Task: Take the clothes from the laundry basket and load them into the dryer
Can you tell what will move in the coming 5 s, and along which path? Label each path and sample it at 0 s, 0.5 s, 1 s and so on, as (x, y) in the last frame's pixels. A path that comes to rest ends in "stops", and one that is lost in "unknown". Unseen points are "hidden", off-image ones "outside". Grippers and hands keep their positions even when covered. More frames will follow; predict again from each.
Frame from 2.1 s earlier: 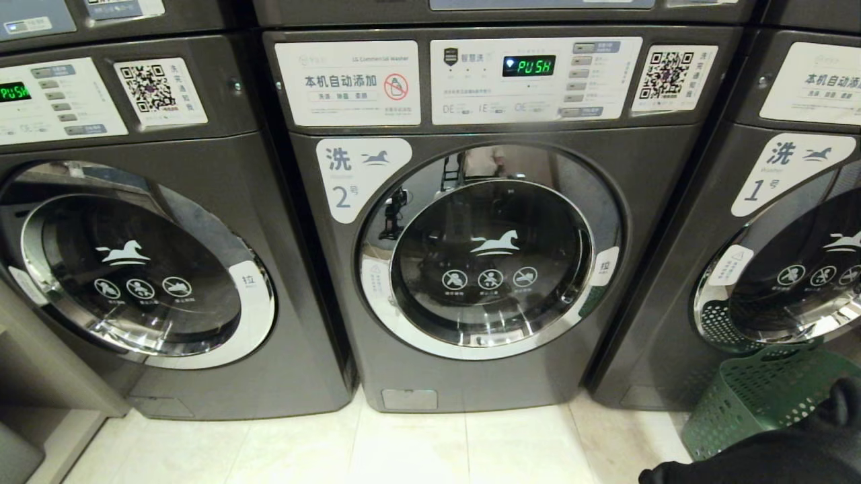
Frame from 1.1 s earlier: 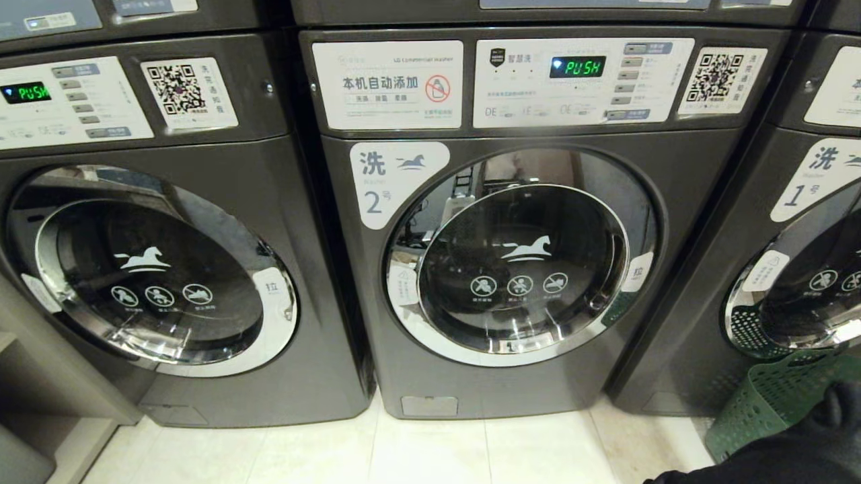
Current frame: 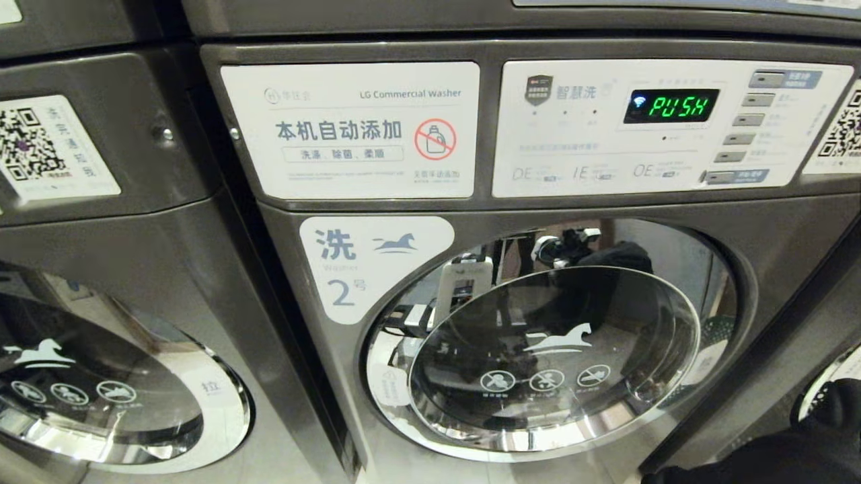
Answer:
black garment: (788, 453) (789, 453) (790, 453) (791, 453) (798, 454) (806, 443) (812, 429) (815, 418) (807, 433) (797, 441) (792, 445)

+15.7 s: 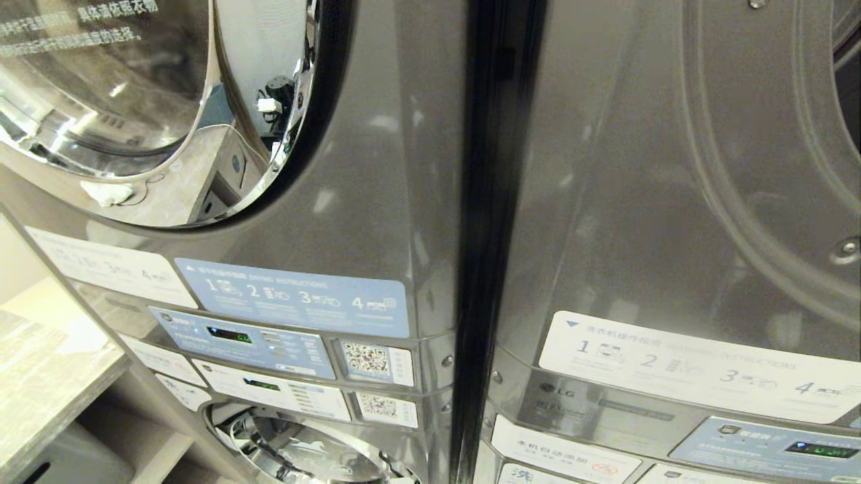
black garment: hidden hidden hidden hidden (535, 91) (535, 91) (531, 101) (517, 130) (509, 151) (502, 153) (471, 156)

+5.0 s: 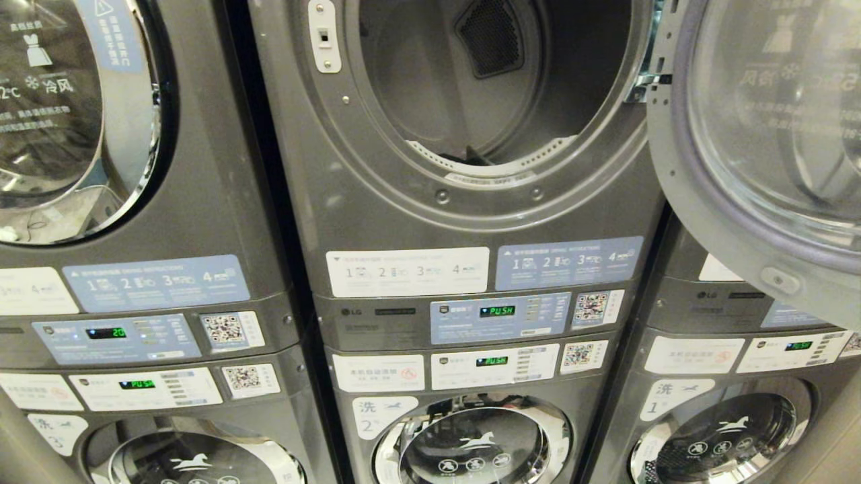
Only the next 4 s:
black garment: (471, 156) (422, 160) (374, 161) (332, 161) (305, 161) (300, 161) stops

